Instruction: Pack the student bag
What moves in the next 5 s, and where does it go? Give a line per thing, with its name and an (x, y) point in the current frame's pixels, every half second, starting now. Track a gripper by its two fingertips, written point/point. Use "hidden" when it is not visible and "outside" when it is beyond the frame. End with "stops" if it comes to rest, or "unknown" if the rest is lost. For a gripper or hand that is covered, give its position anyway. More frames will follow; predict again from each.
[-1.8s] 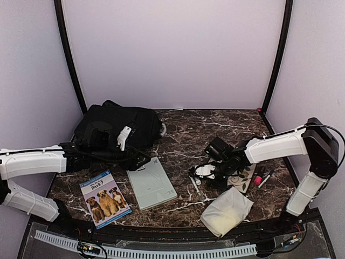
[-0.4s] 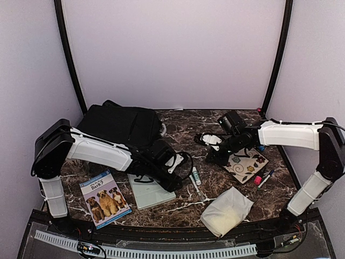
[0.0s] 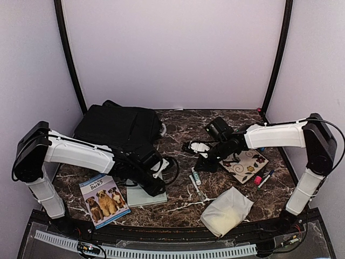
black backpack: (119, 128) (119, 128) (119, 128) (119, 128) (119, 128) (119, 128) (130, 129) (141, 129) (159, 132) (167, 136) (164, 137)
white and green glue stick: (196, 176) (196, 176) (208, 173) (219, 169) (219, 169) (219, 169) (219, 169) (219, 169) (217, 170) (214, 172) (213, 173)
white pen: (196, 188) (196, 188) (200, 188) (204, 188) stops
left gripper: (163, 192)/(164, 189) (153, 188)/(154, 186) (154, 175)/(155, 172) (156, 167)/(158, 163) (157, 136)/(158, 132) (160, 133)/(163, 131) (170, 138)/(173, 135) (181, 143)/(184, 140) (186, 151)/(189, 148) (178, 160)/(182, 158) (157, 163)/(161, 156)
right gripper: (195, 170)/(194, 168) (185, 182)/(184, 179) (193, 180)/(192, 178) (206, 178)/(205, 175) (218, 160)/(217, 157) (231, 153)/(229, 150) (231, 153)/(230, 150) (231, 153)/(230, 150) (231, 153)/(230, 151) (231, 154)/(229, 151) (223, 145)/(221, 142)

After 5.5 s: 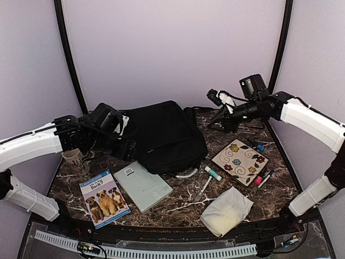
pale grey wrapped notebook: (143, 185) (143, 185) (143, 185) (143, 185) (143, 185) (143, 185) (143, 185) (142, 184) (142, 179) (139, 181) (135, 187)
left gripper: (132, 160)/(135, 147) (130, 181)/(132, 172) (131, 182)/(131, 175) (132, 182)/(131, 175) (136, 180)/(132, 172) (136, 177)/(132, 171) (134, 178)/(129, 172) (133, 178)/(129, 172) (132, 173)/(128, 169) (130, 178)/(125, 175) (126, 186)/(121, 184)
right gripper: (210, 129)/(208, 126) (179, 168)/(176, 165) (170, 192)/(168, 190) (163, 192)/(162, 189) (160, 192)/(159, 189) (160, 192)/(158, 189) (166, 190)/(164, 187) (162, 191)/(160, 188) (161, 190)/(159, 188) (159, 192)/(157, 189) (157, 194)/(154, 192)

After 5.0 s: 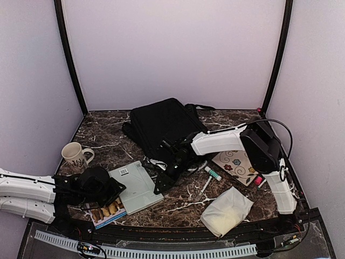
pale grey wrapped notebook: (135, 187) (133, 188) (136, 186) (139, 183) (139, 181) (141, 169) (158, 144) (173, 127) (177, 119) (179, 115) (182, 117)
left gripper: (126, 187)/(121, 185) (126, 186)/(121, 185) (126, 186)/(122, 186) (132, 182)/(128, 184) (135, 182)/(131, 185) (135, 172)/(132, 173) (152, 150)/(149, 150) (167, 135)/(164, 135) (170, 126)/(167, 127) (172, 122)/(169, 123) (174, 124)/(171, 125)
right gripper: (156, 194)/(154, 192) (155, 199)/(152, 196) (156, 200)/(153, 198) (157, 202)/(154, 200) (156, 204)/(154, 201) (175, 168)/(173, 165) (199, 147)/(196, 144) (201, 135)/(201, 135) (197, 129)/(200, 131) (195, 126)/(198, 127) (192, 121)/(195, 122)

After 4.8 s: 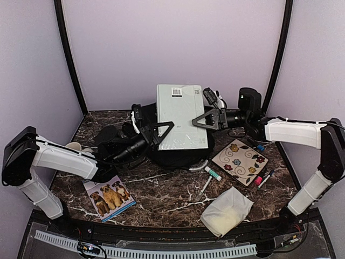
black backpack: (171, 133) (171, 133) (171, 133) (171, 133) (171, 133) (171, 133) (170, 134) (162, 135) (154, 136) (156, 138) (157, 138)
pale grey wrapped notebook: (182, 117) (183, 117) (207, 111) (231, 113) (244, 122) (243, 123) (240, 123) (224, 126) (204, 140) (201, 152) (193, 171)
left gripper: (174, 124)/(171, 125) (175, 124)/(172, 125) (179, 129)/(179, 124) (186, 142)/(191, 134) (194, 159)/(202, 152) (192, 160)/(199, 153) (185, 154)/(191, 149) (169, 142)/(173, 139) (159, 139)/(163, 136) (160, 143)/(163, 139) (162, 136)/(163, 132)
right gripper: (192, 121)/(195, 122) (191, 119)/(195, 120) (213, 115)/(216, 116) (236, 117)/(239, 118) (248, 126)/(251, 127) (247, 127)/(250, 128) (245, 128)/(248, 128) (229, 130)/(232, 130) (212, 142)/(215, 142) (208, 153)/(211, 153) (199, 169)/(202, 169)

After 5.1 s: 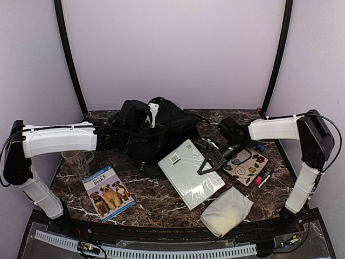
black backpack: (157, 138) (155, 143) (154, 145) (155, 145) (157, 146) stops
pale grey wrapped notebook: (191, 174) (178, 166) (171, 162) (172, 160) (172, 161) (172, 162) (171, 163) (168, 164) (168, 165) (166, 163) (164, 161)
left gripper: (162, 134)/(163, 131) (162, 140)/(163, 136) (162, 140)/(164, 137) (163, 141)/(165, 138) (162, 141)/(164, 138) (160, 141)/(162, 137) (158, 142)/(160, 138) (156, 143)/(157, 139) (155, 143)/(156, 139) (156, 143)/(158, 139) (160, 144)/(161, 140)
right gripper: (198, 172)/(201, 172) (183, 163)/(186, 164) (175, 157)/(179, 159) (173, 156)/(176, 158) (182, 161)/(186, 163) (196, 168)/(201, 169) (196, 172)/(199, 171) (192, 178)/(191, 174) (185, 184)/(183, 179) (178, 183)/(175, 179) (167, 176)/(165, 172)

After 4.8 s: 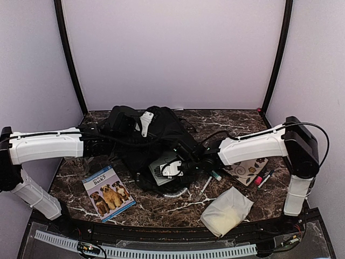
left gripper: (158, 144)/(160, 140) (161, 144)/(163, 140) (160, 140)/(161, 137) (159, 139)/(160, 135) (163, 144)/(164, 141) (163, 152)/(165, 148) (159, 159)/(161, 153) (127, 168)/(130, 151) (107, 187)/(110, 177) (95, 199)/(100, 192) (95, 200)/(101, 193)
right gripper: (172, 179)/(170, 175) (161, 173)/(160, 168) (160, 170)/(158, 165) (157, 166)/(155, 162) (176, 180)/(174, 176) (188, 190)/(186, 185) (190, 180)/(187, 172) (193, 168)/(189, 161) (175, 171)/(170, 167) (157, 181)/(153, 178) (142, 187)/(138, 184)

